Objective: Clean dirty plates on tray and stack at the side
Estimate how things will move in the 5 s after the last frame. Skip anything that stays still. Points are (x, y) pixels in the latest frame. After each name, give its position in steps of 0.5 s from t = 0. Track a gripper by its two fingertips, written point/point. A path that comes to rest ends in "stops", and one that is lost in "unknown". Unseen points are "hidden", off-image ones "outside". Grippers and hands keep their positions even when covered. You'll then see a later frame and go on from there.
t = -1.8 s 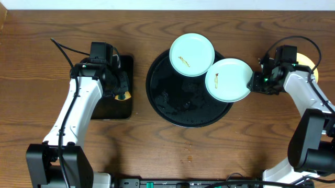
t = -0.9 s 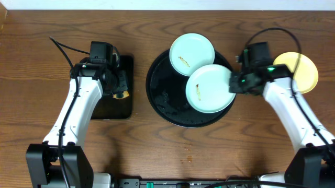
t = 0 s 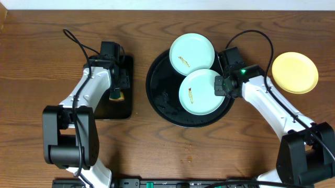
robot's left gripper: (106, 84)/(123, 82) (113, 84)/(117, 84) (114, 90)/(117, 90) (104, 83)/(120, 81) (104, 89)/(121, 87) (104, 89)/(121, 87) (104, 89)/(120, 88) (104, 89)/(120, 88) (107, 89)/(122, 87) stops
robot's right gripper: (225, 88)/(225, 88) (225, 88)/(225, 88) (225, 88)/(225, 88) (222, 88)/(228, 88) (219, 90)/(226, 89) (224, 92)/(228, 92) (224, 95)/(224, 95) (221, 95)/(225, 96) (222, 93)/(224, 93) (218, 93)/(222, 93) (218, 93)/(222, 93)

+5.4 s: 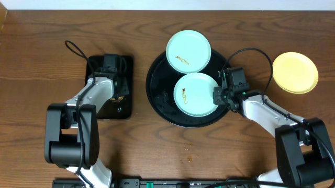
yellow and green sponge: (118, 92) (117, 90) hidden hidden hidden (130, 70) (147, 79) (166, 88) (179, 94) (183, 93) (187, 92)
robot's left gripper: (114, 90)/(116, 90) (109, 79)/(110, 79) (104, 74)/(106, 73) (104, 74)/(106, 74) (103, 74)/(105, 74) (125, 70)/(126, 70) (169, 85)/(170, 85) (174, 92)/(175, 92) (175, 93)/(176, 93) (180, 96)/(181, 96) (191, 97)/(192, 97)

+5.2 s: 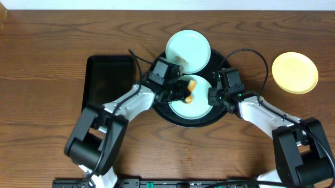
pale green plate: (191, 97) (191, 97) (190, 97) (190, 97) (190, 97) (190, 97) (196, 91) (198, 78) (198, 75) (195, 93) (196, 98)
yellow and green sponge: (188, 91) (180, 93) (184, 90) (166, 83) (126, 84) (116, 93) stops
robot's left gripper: (188, 92)/(189, 92) (178, 94)/(179, 94) (192, 95)/(193, 95) (165, 74)/(166, 74) (117, 84)/(119, 83) (103, 91)/(119, 87) stops
robot's right gripper: (212, 93)/(212, 93) (212, 93)/(212, 93) (212, 93)/(212, 93) (211, 93)/(214, 93) (210, 93)/(216, 93) (211, 93)/(215, 93) (215, 90)/(215, 90) (220, 70)/(220, 70) (203, 68)/(203, 68) (209, 80)/(209, 80) (217, 87)/(218, 87)

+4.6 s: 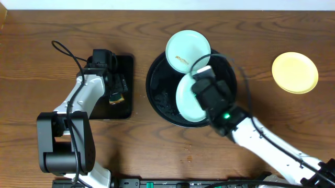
pale green plate: (195, 97) (196, 99) (196, 100) (197, 100) (194, 100) (189, 99) stops
yellow and green sponge: (116, 93) (116, 93) (116, 93) (116, 93) (116, 93) (116, 93) (116, 93) (116, 93) (115, 88) (113, 83) (125, 79)
robot's left gripper: (100, 92)/(121, 86) (100, 92)/(121, 86) (100, 92)/(121, 86) (100, 92)/(121, 86) (100, 92)/(121, 86) (100, 92)/(121, 87) (100, 93)/(121, 87) (107, 92)/(120, 87) (113, 87)/(114, 87) (108, 79)/(109, 78) (113, 75)/(114, 75)
robot's right gripper: (212, 83)/(212, 83) (215, 89)/(216, 89) (204, 93)/(213, 92) (212, 88)/(222, 86) (217, 94)/(218, 94) (207, 99)/(212, 101) (206, 93)/(211, 92) (207, 91)/(209, 91) stops

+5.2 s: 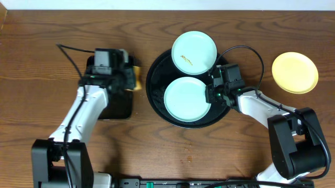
pale green plate: (187, 99) (187, 99) (187, 99) (187, 99) (188, 99) (188, 99) (188, 97) (192, 89) (195, 77) (192, 69) (191, 78)
yellow and green sponge: (134, 78) (155, 85) (174, 91) (174, 96) (176, 97) (169, 90) (145, 85) (127, 87) (124, 88) stops
robot's left gripper: (133, 77)/(134, 77) (171, 80)/(172, 80) (171, 87)/(172, 87) (172, 94)/(173, 95) (175, 97)/(176, 98) (173, 82)/(174, 82) (139, 83)/(140, 82) (124, 85)/(125, 85) stops
robot's right gripper: (206, 91)/(206, 91) (206, 91)/(206, 91) (206, 91)/(206, 91) (206, 91)/(206, 91) (206, 91)/(207, 91) (201, 92)/(208, 90) (206, 91)/(206, 91) (214, 75)/(214, 75) (213, 63)/(213, 63) (208, 62)/(208, 62) (193, 66)/(193, 66)

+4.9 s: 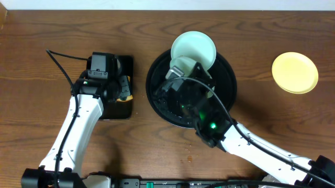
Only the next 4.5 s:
pale green plate: (192, 77) (188, 80) (228, 65) (275, 56) (289, 65) (267, 75) (261, 78) (261, 78) (260, 75) (259, 70)
robot's right gripper: (197, 65)/(197, 65) (192, 66)/(192, 66) (218, 65)/(218, 65) (314, 57)/(314, 57) (322, 72)/(325, 74) (288, 54)/(297, 56) (226, 46)/(238, 43) (258, 60)/(260, 60) (287, 67)/(294, 69) (279, 74)/(285, 75)

